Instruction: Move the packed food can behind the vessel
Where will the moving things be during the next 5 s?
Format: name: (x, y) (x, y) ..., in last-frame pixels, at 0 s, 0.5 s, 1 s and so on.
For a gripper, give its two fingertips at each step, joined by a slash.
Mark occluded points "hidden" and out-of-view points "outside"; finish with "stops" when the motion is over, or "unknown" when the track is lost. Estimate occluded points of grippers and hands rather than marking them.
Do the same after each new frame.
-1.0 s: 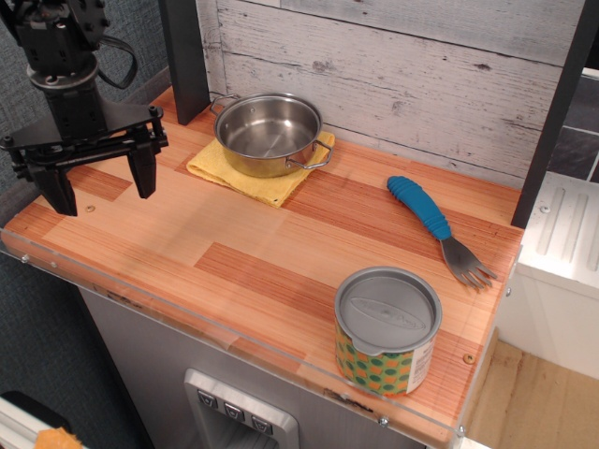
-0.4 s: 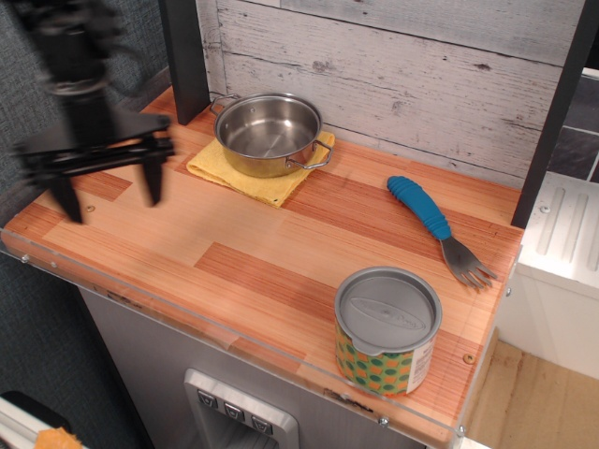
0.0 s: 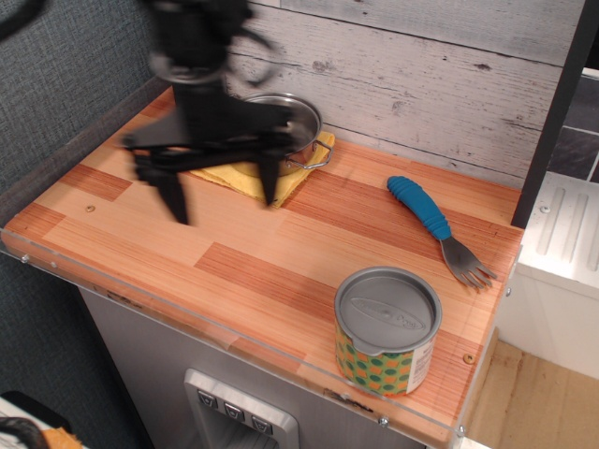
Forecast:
green and orange food can: (387, 331) (387, 331) (387, 331) (373, 322) (349, 308) (304, 279) (242, 243) (185, 218) (133, 197) (118, 184) (113, 182)
black robot gripper: (183, 224)/(270, 205) (288, 292)/(377, 266) (393, 360)/(485, 326) (409, 377)/(494, 338) (366, 360)/(439, 316) (311, 325)/(375, 282) (246, 284)/(307, 244) (189, 255)/(246, 217) (139, 229)/(191, 191) (125, 208)/(176, 172) (123, 202)/(174, 166)

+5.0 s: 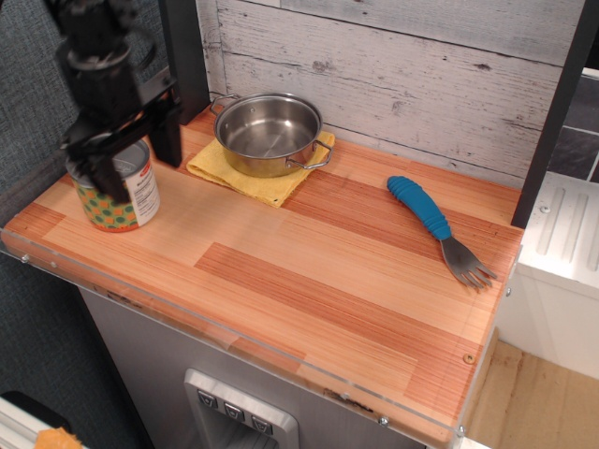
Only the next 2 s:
black robot gripper: (123, 202)/(174, 166) (155, 180)/(214, 147) (153, 159)/(227, 141) (135, 152)/(221, 151) (171, 143)/(251, 156)

